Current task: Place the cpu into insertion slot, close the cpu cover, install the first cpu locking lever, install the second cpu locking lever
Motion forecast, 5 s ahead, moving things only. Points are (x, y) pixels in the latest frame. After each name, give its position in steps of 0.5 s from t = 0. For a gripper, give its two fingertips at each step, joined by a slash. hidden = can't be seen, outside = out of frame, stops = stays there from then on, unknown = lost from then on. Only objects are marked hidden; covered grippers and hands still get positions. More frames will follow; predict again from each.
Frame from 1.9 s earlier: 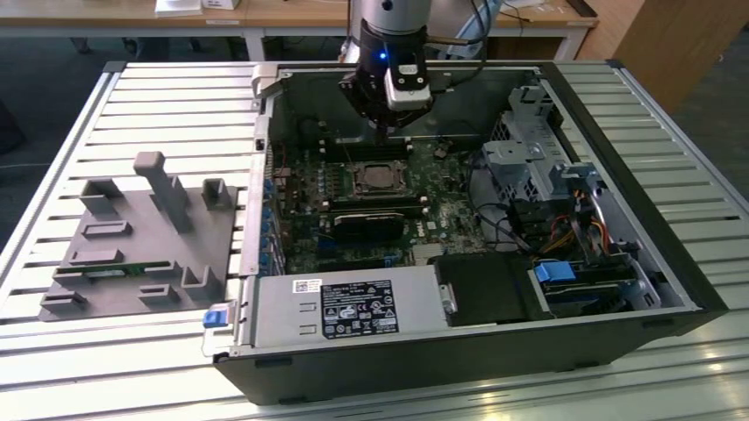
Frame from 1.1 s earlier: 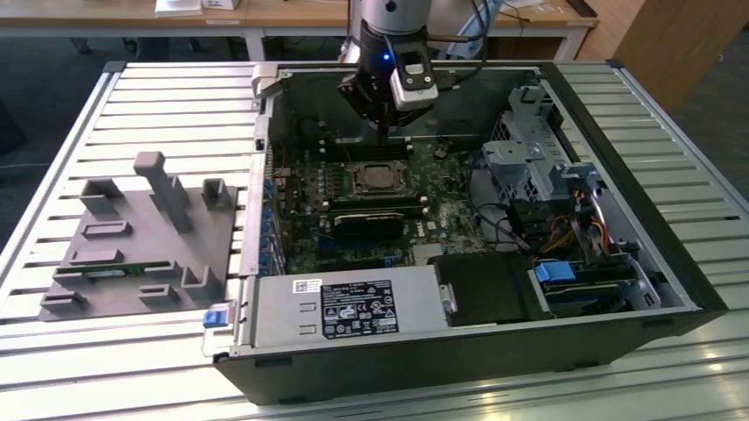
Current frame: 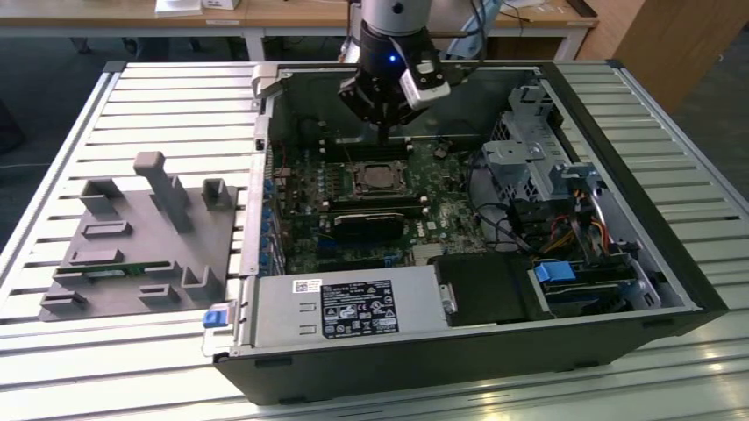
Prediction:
gripper: (382, 150)/(381, 150) (381, 150)/(381, 150) (381, 150)/(381, 150) (372, 151)/(372, 151) (362, 152)/(362, 152) (353, 153)/(352, 153) (346, 153)/(346, 153) (338, 153)/(338, 153) stops

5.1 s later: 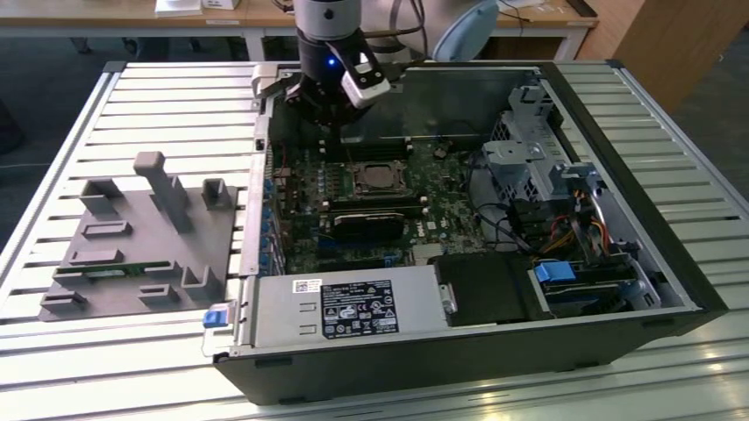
metal CPU locking lever: (348, 153) (352, 151) (363, 152) (372, 153) stops
gripper: (337, 149)/(336, 149) (346, 148)/(345, 148) (355, 148)/(355, 148) (361, 148)/(361, 148) (361, 143)/(360, 143) (364, 145)/(364, 145) (368, 148)/(368, 148) (370, 151)/(370, 151) (373, 152)/(373, 152) stops

